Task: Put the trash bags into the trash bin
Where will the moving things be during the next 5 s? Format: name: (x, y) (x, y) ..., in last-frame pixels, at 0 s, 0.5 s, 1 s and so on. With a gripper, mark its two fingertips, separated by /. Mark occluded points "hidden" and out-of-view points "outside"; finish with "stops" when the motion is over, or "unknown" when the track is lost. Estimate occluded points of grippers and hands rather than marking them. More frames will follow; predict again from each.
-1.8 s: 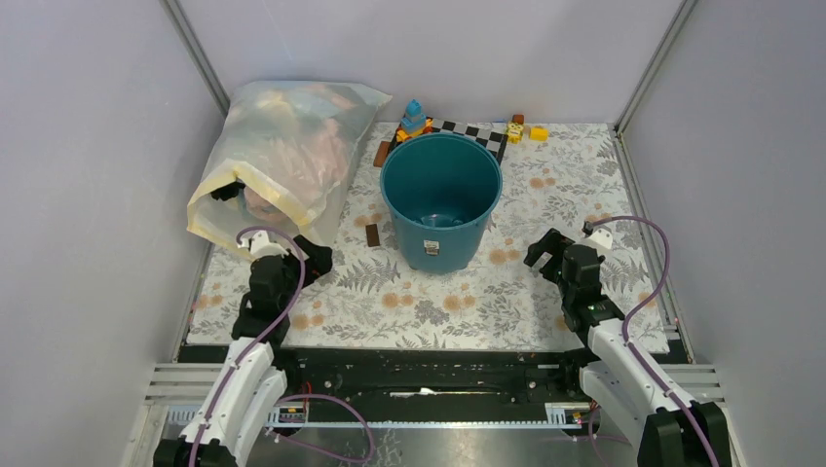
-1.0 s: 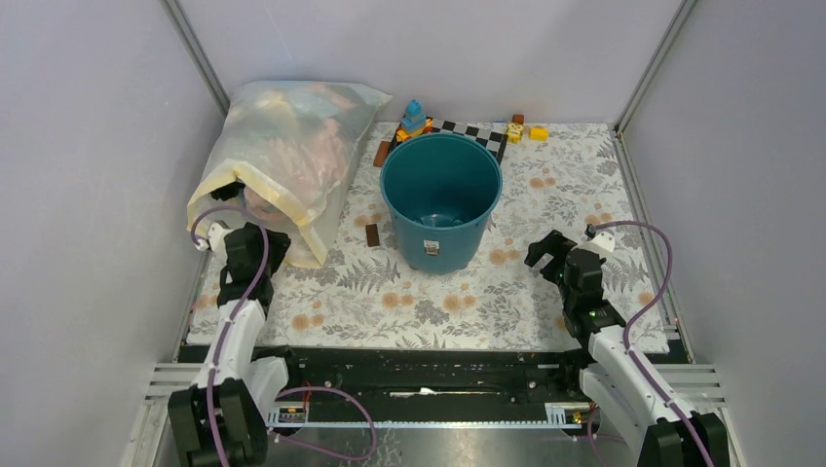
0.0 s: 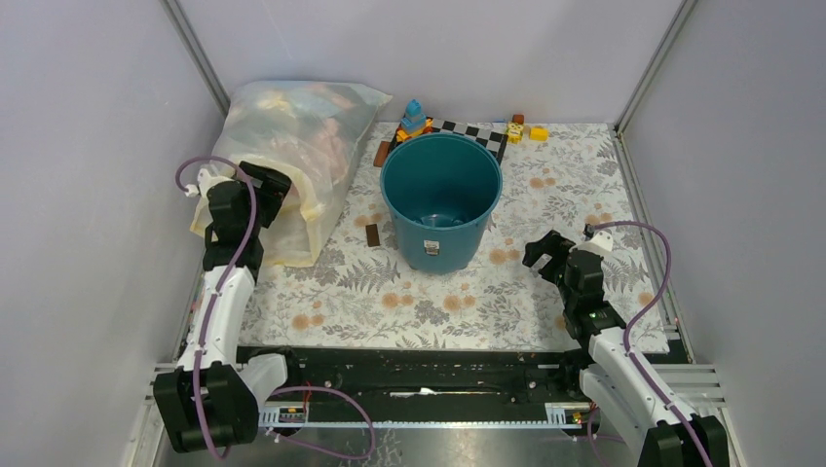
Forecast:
black plastic trash bag: hidden hidden hidden (263, 251) (332, 276) (363, 286) stops
pink plastic trash bag: (276, 188) (271, 194) (248, 200) (240, 205) (276, 191) (295, 153) (325, 193) (337, 208) (259, 236) (250, 250) (264, 251)
small crumpled black bag: hidden hidden hidden hidden (258, 245) (258, 245) (258, 245) (258, 245) (263, 236) (266, 231) (266, 227)
robot's left gripper: (275, 197)/(288, 171) (277, 195)/(277, 195) (208, 195)/(208, 195) (239, 160)/(239, 160) (265, 146)/(265, 146) (276, 129)/(276, 129) (290, 153)/(290, 153) (311, 168)/(311, 168) (235, 201)/(235, 201) (241, 205)/(241, 205) (253, 182)/(253, 182)
robot's right gripper: (528, 245)/(558, 259) (528, 245)/(557, 259) (528, 245)/(558, 259) (523, 244)/(552, 255) (498, 251)/(523, 250) (498, 248)/(524, 245) (484, 259)/(505, 252) (466, 259)/(487, 252) (470, 250)/(493, 241) (474, 252)/(498, 244) (476, 253)/(500, 245)

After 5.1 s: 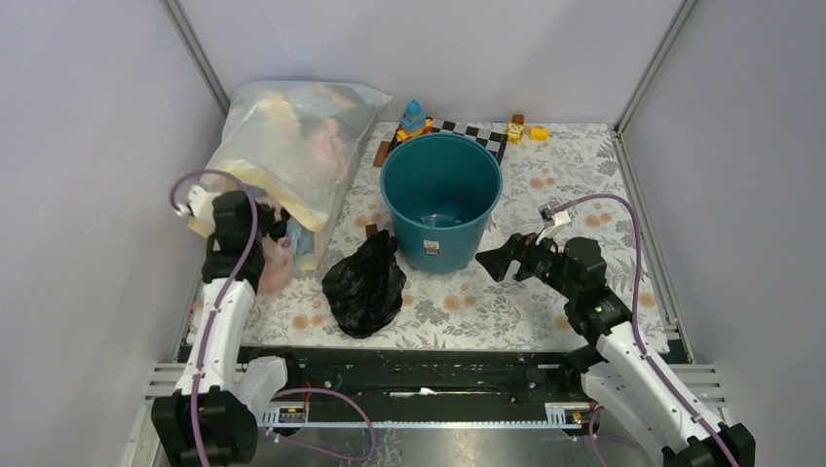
black plastic trash bag: (363, 286) (363, 286) (363, 286) (363, 286) (363, 286) (364, 287) (369, 291) (370, 292) (387, 295) (444, 308) (448, 308)
pink plastic trash bag: (267, 250) (276, 241) (282, 242) (282, 249) (275, 244) (268, 239) stops
teal trash bin: (440, 200) (440, 200) (440, 200) (440, 200) (440, 200) (438, 196) (426, 174) (420, 163) stops
small crumpled black bag: (266, 226) hidden hidden hidden hidden hidden (234, 244) stops
robot's left gripper: (265, 205)/(265, 205) (295, 207)/(295, 207) (281, 156)/(281, 156) (283, 216)/(298, 186) (281, 246)/(300, 217) (329, 264)/(355, 248) (376, 284)/(410, 283) (383, 274)/(403, 274) (426, 277)/(426, 277) (447, 283)/(472, 293) (417, 279)/(447, 288)
robot's right gripper: (477, 255)/(502, 247) (474, 255)/(499, 247) (473, 253)/(497, 246) (470, 255)/(492, 246) (466, 260)/(487, 250) (453, 256)/(474, 248) (441, 226)/(463, 223) (437, 212)/(460, 212) (459, 233)/(482, 233) (466, 274)/(488, 274) (484, 286)/(498, 289)

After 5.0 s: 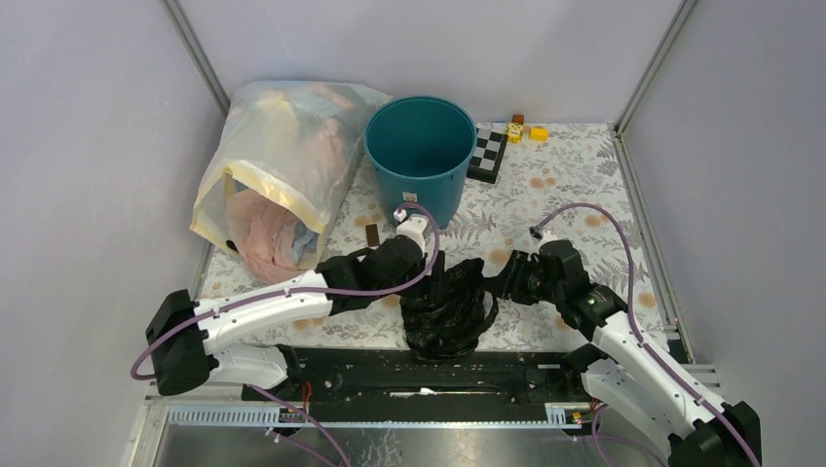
black plastic trash bag: (448, 308) (450, 308) (450, 308) (454, 284) (445, 263) (413, 275) (410, 284) (424, 292) (451, 293) (486, 266) (491, 252)
robot's left gripper: (416, 278)/(446, 287) (434, 286)/(451, 296) (438, 306)/(448, 313) (384, 241)/(384, 241) (357, 237)/(357, 237) (398, 240)/(398, 240) (405, 241)/(405, 241) (436, 252)/(436, 252) (473, 242)/(473, 242) (490, 220)/(490, 220) (491, 180)/(491, 180)
robot's right gripper: (487, 287)/(497, 289) (496, 289)/(496, 289) (497, 290)/(497, 290) (536, 264)/(536, 264) (545, 250)/(555, 255) (483, 248)/(487, 247) (440, 266)/(440, 266) (458, 272)/(458, 272) (463, 282)/(463, 282) (481, 283)/(481, 283) (500, 283)/(500, 283)

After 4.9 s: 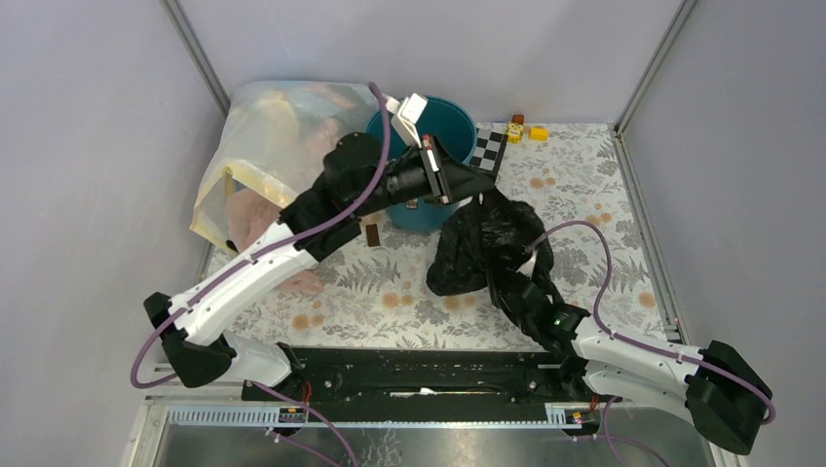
black plastic trash bag: (489, 250) (503, 261) (530, 277) (518, 258) (501, 253) (491, 249) (484, 238) (473, 233) (468, 232) (467, 232) (466, 238)
robot's left gripper: (493, 181)/(493, 181) (477, 212)/(477, 212) (504, 241)/(504, 241) (514, 243)/(514, 243) (529, 225)/(529, 225) (456, 230)/(456, 230) (440, 235)/(440, 235) (424, 222)/(424, 222) (414, 221)/(414, 221) (412, 221)/(412, 221) (374, 231)/(374, 231)
robot's right gripper: (498, 283)/(498, 283) (505, 275)/(505, 275) (495, 263)/(495, 263) (496, 262)/(496, 262) (491, 269)/(491, 269) (484, 247)/(496, 247) (463, 243)/(481, 240) (449, 237)/(469, 233) (499, 214)/(532, 212) (521, 240)/(532, 240) (528, 219)/(528, 219)

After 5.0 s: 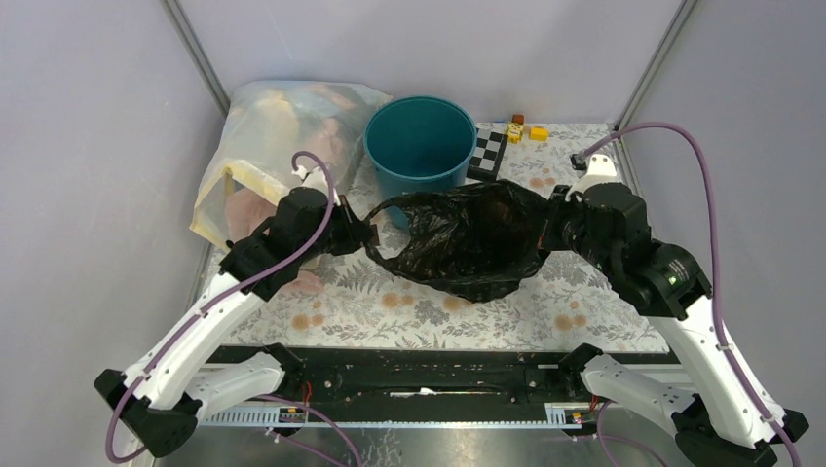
black plastic trash bag: (466, 239) (460, 268) (467, 267) (463, 256) (467, 241) (448, 254) (467, 254) (466, 252) (456, 239) (448, 230) (436, 246)
robot's left gripper: (372, 232)/(372, 232) (361, 225)/(380, 226) (459, 258)/(459, 258) (479, 246)/(479, 246) (435, 262)/(435, 262) (450, 261)/(450, 261) (487, 262)/(487, 262) (516, 252)/(516, 252) (516, 278)/(516, 278) (469, 278)/(469, 278) (466, 257)/(477, 266)
robot's right gripper: (527, 218)/(527, 218) (496, 222)/(496, 222) (484, 215)/(484, 215) (475, 210)/(475, 210) (493, 170)/(493, 170) (480, 177)/(480, 177) (458, 168)/(458, 168) (459, 177)/(459, 177) (459, 153)/(459, 153) (477, 135)/(477, 135) (494, 176)/(494, 176)

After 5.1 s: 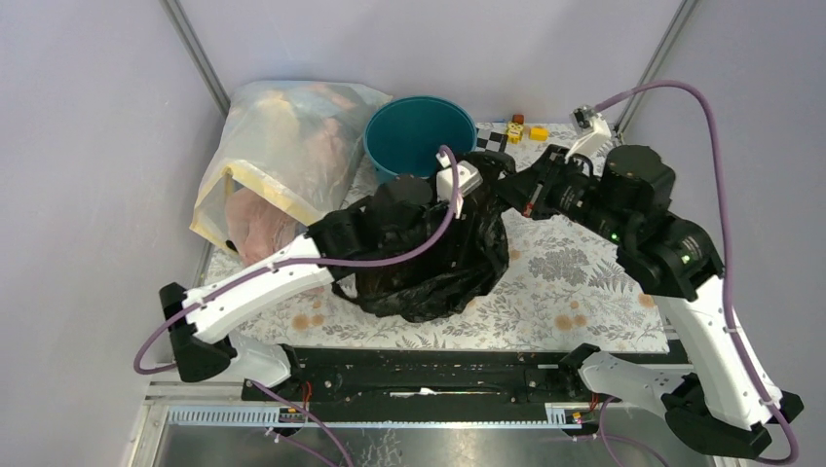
black plastic trash bag: (432, 250) (459, 255) (468, 250) (462, 245) (457, 183) (452, 120) (439, 71) (408, 71) (422, 72) (444, 77) (448, 79)
robot's left gripper: (478, 242)/(490, 252) (439, 236)/(462, 250) (381, 284)/(408, 286) (396, 283)/(396, 283) (440, 216)/(440, 216) (402, 26)/(402, 26) outside outside outside outside outside
robot's right gripper: (493, 183)/(493, 183) (517, 167)/(517, 167) (521, 161)/(521, 161) (518, 165)/(518, 165) (566, 73)/(566, 73) outside outside outside outside outside outside

